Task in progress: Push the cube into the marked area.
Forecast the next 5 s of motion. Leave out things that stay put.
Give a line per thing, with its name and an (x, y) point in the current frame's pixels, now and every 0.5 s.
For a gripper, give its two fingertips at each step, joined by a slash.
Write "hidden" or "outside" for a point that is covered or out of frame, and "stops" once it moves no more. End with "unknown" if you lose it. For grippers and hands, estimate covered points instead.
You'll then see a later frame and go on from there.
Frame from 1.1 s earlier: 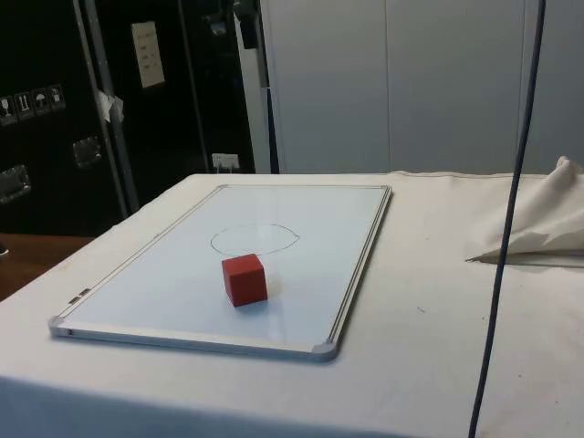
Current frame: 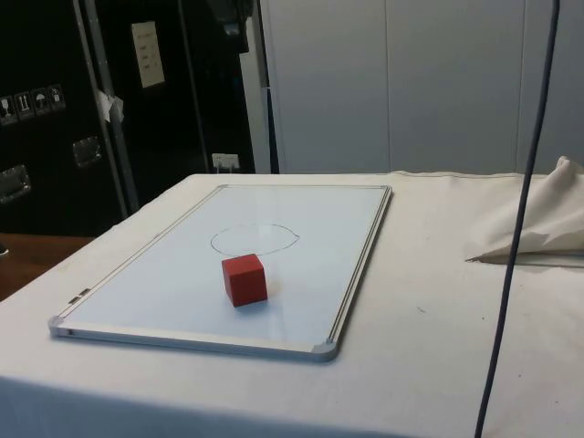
black robot gripper: (237, 52)/(240, 49) (242, 56)/(245, 53) (246, 89)/(248, 87) (240, 145)/(242, 141) (233, 201)/(234, 196) (223, 255)/(224, 251) (228, 285)/(230, 279) (235, 290)/(237, 285) (243, 295)/(245, 290) (246, 297)/(249, 293) (241, 294)/(245, 290)

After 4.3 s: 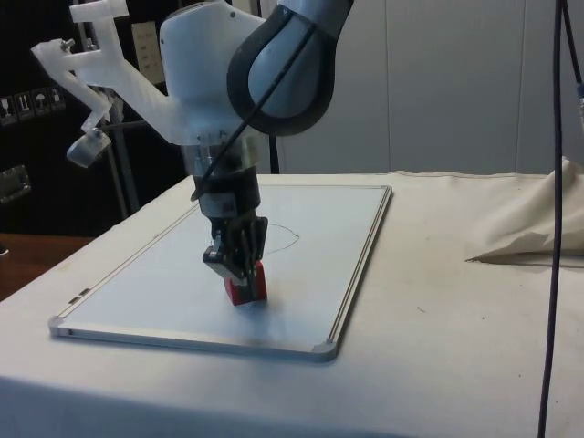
red cube: (245, 279) (241, 275) (237, 271) (234, 268) (230, 265) (228, 261) (231, 255) (235, 248) (243, 240) (250, 231) (256, 224)
black robot gripper: (247, 298)/(250, 294) (243, 295)/(246, 291) (239, 292)/(243, 288) (234, 288)/(238, 285) (224, 285)/(230, 282) (218, 280)/(224, 278) (220, 276)/(225, 274) (225, 266)/(231, 264) (234, 252)/(240, 250) (244, 238)/(248, 236) (248, 227)/(253, 224)

